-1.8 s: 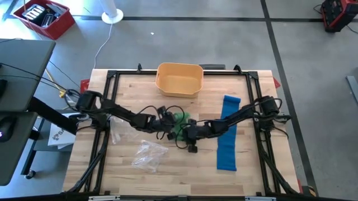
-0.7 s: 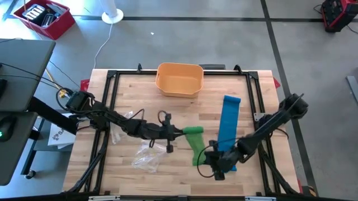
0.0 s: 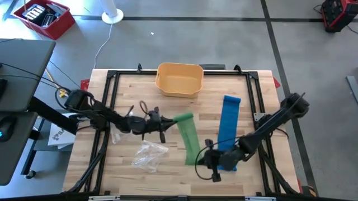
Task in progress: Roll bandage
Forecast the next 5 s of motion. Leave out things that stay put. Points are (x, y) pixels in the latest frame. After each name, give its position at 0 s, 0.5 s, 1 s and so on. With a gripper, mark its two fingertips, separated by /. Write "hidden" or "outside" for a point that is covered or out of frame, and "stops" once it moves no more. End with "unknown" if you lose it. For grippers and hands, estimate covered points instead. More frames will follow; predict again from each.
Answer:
green bandage: (189, 138) (194, 138) (195, 141) (194, 141) (194, 139) (201, 133) (199, 137) (196, 151) (192, 162) (193, 160) (192, 152)
robot's left gripper: (177, 121)/(177, 121) (183, 146)/(183, 147) (185, 125)/(186, 125) (183, 120)/(183, 120) (188, 115)/(188, 115) (193, 134)/(193, 134) (192, 140)/(191, 140) (183, 167)/(183, 167) (184, 163)/(184, 163) (184, 166)/(184, 166) (188, 143)/(188, 144)
robot's right gripper: (196, 165)/(196, 165) (202, 126)/(202, 126) (202, 170)/(202, 170) (198, 176)/(198, 176) (192, 176)/(192, 176) (205, 139)/(205, 139) (205, 132)/(205, 132) (202, 131)/(202, 131) (195, 159)/(195, 159) (199, 156)/(199, 149) (209, 163)/(209, 155)

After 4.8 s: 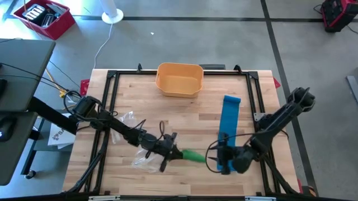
green bandage: (194, 156) (191, 147) (188, 139) (187, 133) (193, 137) (197, 142) (196, 145) (194, 145) (193, 152) stops
robot's left gripper: (187, 157)/(187, 157) (186, 131)/(186, 132) (183, 128)/(183, 128) (184, 128)/(184, 128) (188, 129)/(187, 129) (190, 125)/(190, 125) (187, 136)/(187, 136) (187, 153)/(187, 153) (185, 158)/(185, 158) stops
robot's right gripper: (208, 157)/(208, 149) (198, 154)/(198, 148) (188, 140)/(187, 134) (191, 150)/(191, 150) (197, 153)/(197, 153) (200, 170)/(200, 170) (204, 159)/(204, 159) (199, 132)/(199, 132) (193, 142)/(193, 141) (197, 144)/(198, 140) (199, 152)/(199, 146)

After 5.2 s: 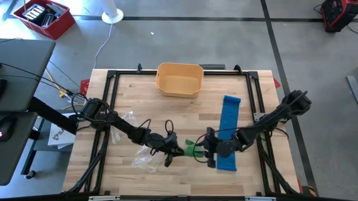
robot's right gripper: (194, 151)/(195, 146) (189, 149)/(188, 144) (184, 147)/(184, 147) (184, 137)/(184, 137) (190, 140)/(190, 140) (199, 162)/(198, 158) (193, 155)/(193, 147) (192, 144)/(192, 143) (202, 125)/(203, 125) (195, 136)/(195, 136) (196, 141)/(197, 135)

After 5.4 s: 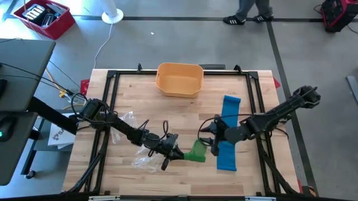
green bandage: (196, 152) (194, 155) (193, 156) (193, 156) (173, 174) (169, 179) (176, 174) (187, 168) (192, 164) (191, 167) (193, 162)
robot's left gripper: (187, 159)/(187, 159) (187, 160)/(187, 160) (187, 159)/(187, 159) (187, 159)/(187, 159) (168, 175)/(168, 175) (165, 179)/(164, 179) (171, 176)/(170, 176) (177, 175)/(177, 175) (185, 168)/(185, 168) (180, 174)/(180, 174) (184, 164)/(184, 164)
robot's right gripper: (198, 138)/(199, 131) (203, 145)/(203, 137) (194, 159)/(192, 152) (193, 162)/(191, 154) (205, 152)/(205, 142) (183, 173)/(183, 164) (178, 173)/(178, 169) (191, 155)/(191, 155) (201, 157)/(201, 157) (193, 152)/(193, 152) (196, 167)/(196, 167)

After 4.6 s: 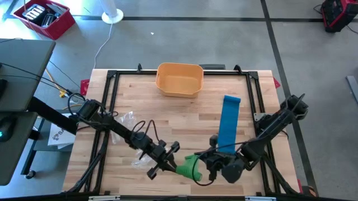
green bandage: (190, 168) (193, 160) (195, 153) (196, 146) (195, 146) (195, 148) (196, 144) (196, 144) (196, 150) (192, 150) (187, 153)
robot's left gripper: (179, 175)/(179, 175) (185, 160)/(185, 161) (188, 153)/(188, 153) (189, 147)/(189, 147) (189, 150)/(189, 150) (189, 151)/(189, 151) (190, 146)/(190, 146) (190, 148)/(190, 148) (189, 151)/(189, 151) (185, 152)/(185, 153) (180, 155)/(180, 156)
robot's right gripper: (195, 153)/(195, 153) (196, 167)/(196, 167) (196, 152)/(196, 152) (196, 146)/(196, 146) (194, 150)/(195, 147) (198, 158)/(200, 152) (199, 164)/(198, 159) (197, 148)/(196, 145) (197, 156)/(197, 156) (191, 150)/(191, 150) (190, 152)/(190, 147)

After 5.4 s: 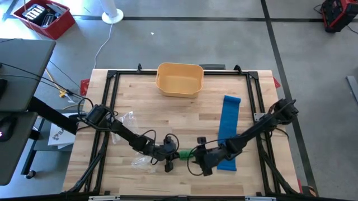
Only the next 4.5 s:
clear plastic bag: (149, 156) (149, 156) (149, 156) (149, 156) (149, 156) (149, 156) (149, 156) (158, 145) (161, 141) (163, 138)
robot's left gripper: (181, 157)/(181, 157) (181, 155)/(181, 157) (178, 147)/(178, 153) (174, 143)/(175, 149) (169, 148)/(170, 154) (174, 152)/(175, 159) (147, 153)/(149, 159) (144, 141)/(147, 146) (168, 129)/(170, 136) (147, 159)/(149, 165)

